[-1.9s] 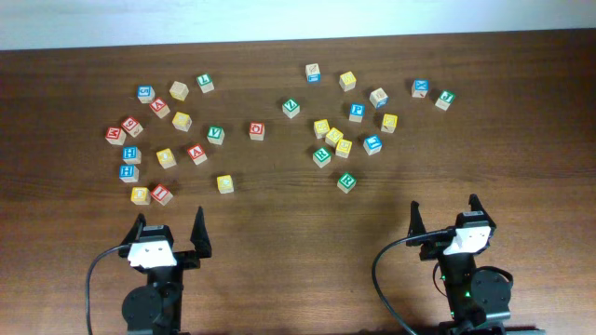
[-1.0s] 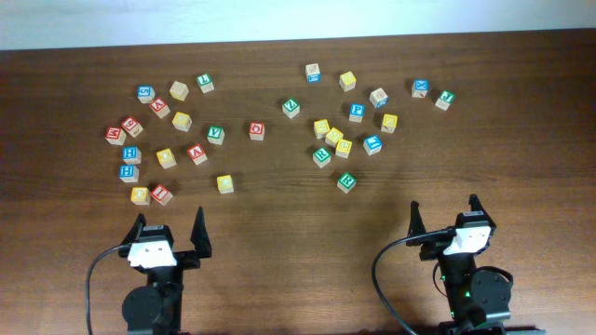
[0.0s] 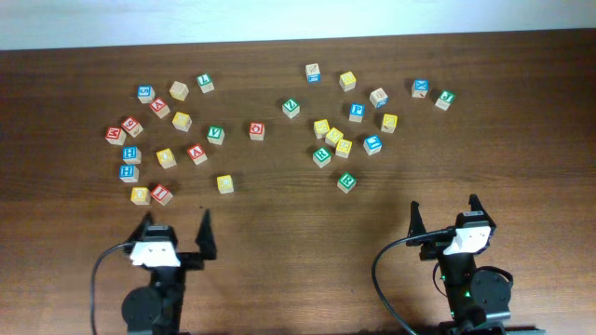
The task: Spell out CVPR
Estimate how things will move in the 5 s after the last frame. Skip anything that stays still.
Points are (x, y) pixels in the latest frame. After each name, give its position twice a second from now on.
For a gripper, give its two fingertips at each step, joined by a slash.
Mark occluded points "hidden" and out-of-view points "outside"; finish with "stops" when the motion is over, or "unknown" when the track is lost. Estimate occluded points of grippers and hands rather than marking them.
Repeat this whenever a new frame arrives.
yellow C block: (225, 184) (225, 184) (225, 184) hidden hidden (225, 184) hidden hidden hidden (270, 213) hidden
robot's left gripper: (151, 214)/(201, 211) (218, 229)/(261, 280) (228, 164)/(260, 205) (217, 177)/(262, 179) (225, 201)/(270, 198) (194, 188)/(235, 175) (205, 190)/(238, 184) (215, 185)/(230, 182) (220, 186)/(226, 185) (262, 207)/(270, 206) (273, 225)/(281, 224)

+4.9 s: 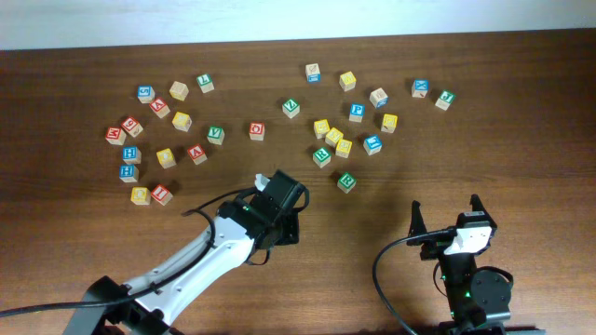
robot's left gripper: (278, 229)/(285, 228) (266, 226)/(273, 225) (266, 224)/(275, 224) (257, 224)/(282, 222) (172, 180)/(216, 156) (170, 206)/(209, 180) (148, 223)/(186, 193) (169, 196)/(208, 173) (159, 118)/(206, 98) (188, 116)/(228, 111) (197, 137)/(226, 140)

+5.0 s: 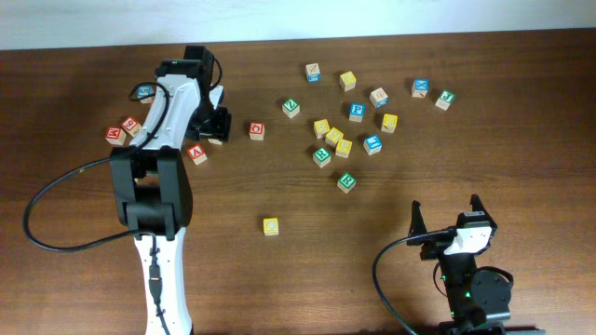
green V block: (216, 135) (214, 135) (210, 135) (223, 76) (250, 143) (267, 182) hidden hidden hidden hidden hidden
robot's left gripper: (197, 137)/(226, 140) (209, 133)/(219, 134) (209, 133)/(216, 133) (220, 71)/(227, 70) (203, 152)/(211, 150) (295, 200)/(302, 199) (319, 224)/(326, 225) (304, 223)/(311, 222) (289, 221)/(297, 220) (285, 225)/(296, 224) (285, 208)/(301, 207)

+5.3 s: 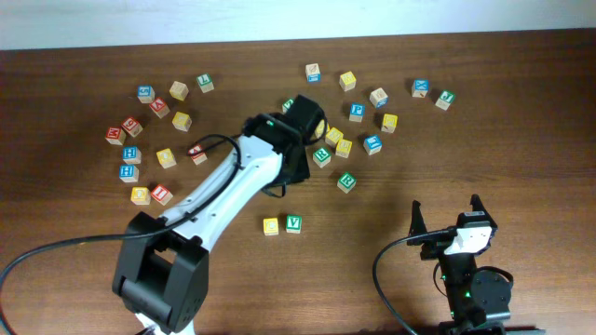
robot's left gripper: (274, 178)/(290, 176) (204, 178)/(244, 166) (155, 199)/(194, 176) (157, 194)/(193, 169) (148, 194)/(185, 169) (132, 212)/(167, 182) stops
robot's right gripper: (417, 203)/(466, 199) (417, 203)/(466, 199) (417, 203)/(466, 199) (417, 203)/(466, 199) (417, 203)/(466, 199) (417, 203)/(466, 199) (417, 203)/(466, 199) (386, 227)/(409, 201) (408, 244)/(421, 203) (401, 169)/(441, 140) (320, 119)/(365, 104)

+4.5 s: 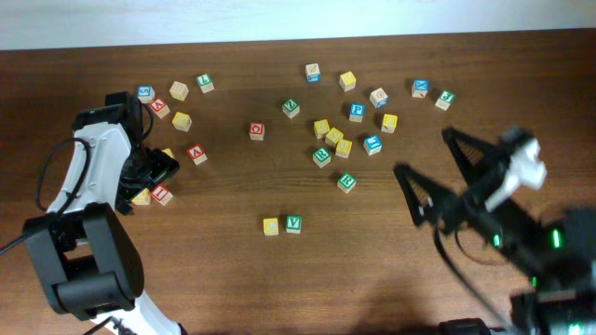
robot's right gripper: (397, 160)/(438, 132) (320, 119)/(365, 104) (319, 107)/(365, 94) (330, 90)/(373, 96) (339, 105)/(369, 110) (345, 107)/(372, 110) (344, 111)/(369, 114) (345, 108)/(364, 110) (348, 111)/(360, 112) (354, 102)/(364, 103) (319, 157)/(329, 156)

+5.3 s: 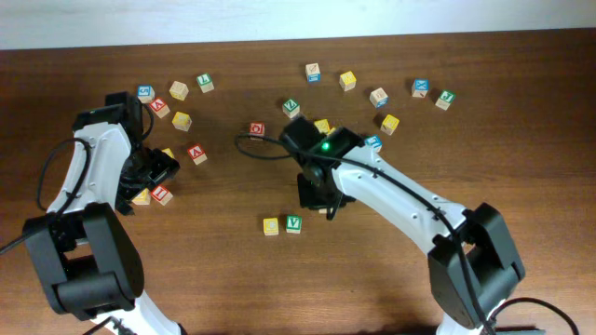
blue P block: (325, 205) (319, 221) stops
robot's right gripper: (317, 203)/(326, 202) (313, 220)/(322, 220) (311, 221)/(323, 220) (305, 220)/(317, 220) (312, 200)/(330, 200) (335, 170)/(363, 180) (332, 176)/(354, 185) (334, 178)/(352, 185) (340, 180)/(351, 184) (344, 191)/(356, 194) (336, 185)/(364, 185)

